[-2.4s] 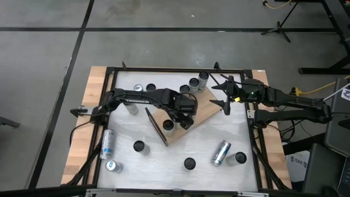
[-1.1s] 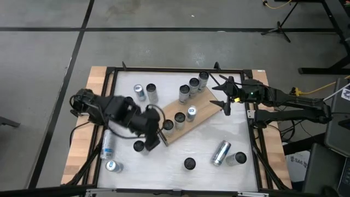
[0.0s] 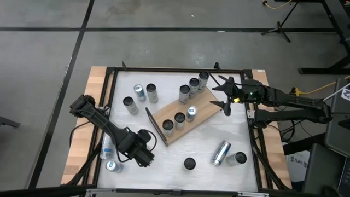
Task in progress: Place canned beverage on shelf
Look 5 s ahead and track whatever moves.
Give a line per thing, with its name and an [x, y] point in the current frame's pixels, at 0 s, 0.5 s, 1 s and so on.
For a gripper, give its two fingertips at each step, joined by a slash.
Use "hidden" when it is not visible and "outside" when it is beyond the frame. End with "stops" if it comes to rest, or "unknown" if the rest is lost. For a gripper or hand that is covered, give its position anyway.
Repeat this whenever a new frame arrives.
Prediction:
silver can with black top: hidden hidden hidden hidden [148, 158] [155, 136] [166, 102] [169, 85] [172, 89] [172, 94] [172, 97]
robot's left gripper: [133, 141]/[141, 153] [136, 142]/[144, 154] [137, 142]/[145, 153] [139, 146]/[145, 153] [139, 150]/[145, 158] [149, 135]/[154, 142] [157, 97]/[164, 101] [159, 76]/[166, 81] [166, 85]/[173, 90] [167, 89]/[173, 95] [163, 96]/[169, 103]

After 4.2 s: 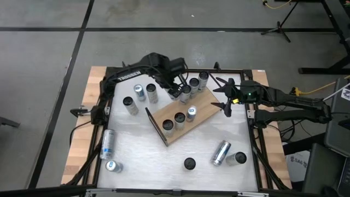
silver can with black top: [172, 92] [172, 95] [171, 98] stops
robot's left gripper: [168, 86]/[174, 92] [165, 92]/[171, 98] [165, 97]/[170, 103] [168, 96]/[173, 103] [171, 97]/[176, 103] [172, 96]/[177, 104] [170, 97]/[176, 105] [170, 97]/[176, 105] [170, 97]/[176, 105] [169, 96]/[177, 105] [173, 90]/[181, 99]

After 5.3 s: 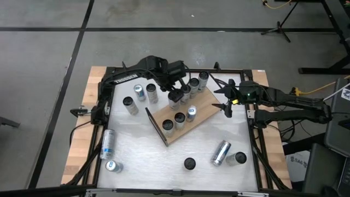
silver can with blue label: [108, 144] [108, 144] [108, 144] [108, 144] [108, 144] [108, 144] [108, 144] [108, 144] [111, 144] [123, 144] [131, 147]
robot's left gripper: [169, 89]/[177, 98] [167, 98]/[173, 108] [160, 106]/[168, 117] [125, 124]/[137, 131] [103, 135]/[116, 141] [102, 135]/[114, 140] [103, 135]/[115, 139] [103, 136]/[115, 139] [109, 136]/[117, 138] [123, 133]/[130, 136] [133, 130]/[140, 135]

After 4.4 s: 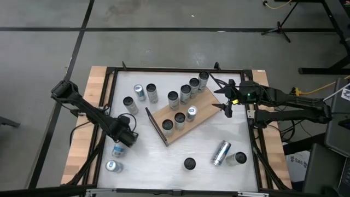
silver can with blue label: [121, 143] [130, 146] [138, 149] [148, 150] [164, 141] [180, 133] [190, 126] [190, 122] [191, 118] stops
robot's left gripper: [120, 134]/[128, 136] [132, 130]/[138, 134] [142, 133]/[147, 140] [153, 144]/[156, 151] [166, 141]/[167, 150] [185, 132]/[184, 143] [194, 113]/[193, 124] [194, 108]/[194, 119] stops
robot's right gripper: [212, 104]/[214, 92] [212, 104]/[214, 92] [212, 104]/[214, 92] [212, 104]/[214, 92] [212, 105]/[214, 93] [212, 113]/[209, 102] [212, 110]/[208, 99] [200, 115]/[197, 103] [197, 125]/[194, 113] [191, 128]/[189, 115] [190, 126]/[189, 116]

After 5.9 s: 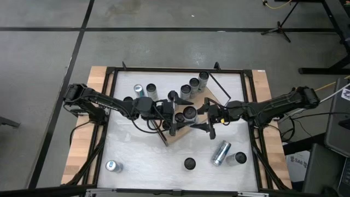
silver can with blue label: [190, 116] [195, 110] [196, 106] [197, 101] [196, 102] stops
robot's left gripper: [194, 104]/[195, 122] [193, 101]/[195, 118] [191, 93]/[195, 109] [191, 89]/[196, 105] [191, 89]/[196, 104] [190, 89]/[195, 103] [190, 91]/[195, 105] stops
robot's right gripper: [190, 124]/[189, 115] [194, 116]/[195, 106] [197, 104]/[201, 95] [195, 105]/[199, 96] [195, 106]/[198, 97] [195, 107]/[199, 98] [196, 106]/[199, 97] [196, 106]/[200, 97] [196, 107]/[199, 98] [195, 108]/[198, 99] [193, 109]/[196, 100]

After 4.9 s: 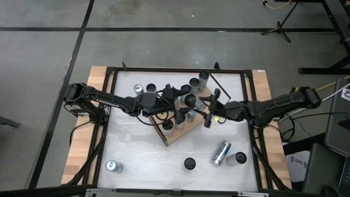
silver can with blue label: [195, 103] [193, 103] [193, 103] [193, 102] [193, 102] [190, 98] [178, 94] [167, 94] [158, 97] [158, 104] [159, 107]
robot's left gripper: [190, 92]/[195, 106] [190, 93]/[195, 106] [189, 93]/[195, 105] [190, 94]/[194, 103] [190, 94]/[194, 103] [187, 90]/[191, 99] [176, 85]/[180, 93] [159, 83]/[163, 92] [154, 88]/[157, 96] [156, 97]/[160, 104] [158, 99]/[162, 106]
robot's right gripper: [193, 108]/[197, 99] [192, 109]/[195, 100] [192, 109]/[195, 99] [192, 109]/[195, 100] [191, 111]/[196, 99] [197, 108]/[201, 94] [207, 104]/[212, 90] [210, 102]/[215, 88] stops

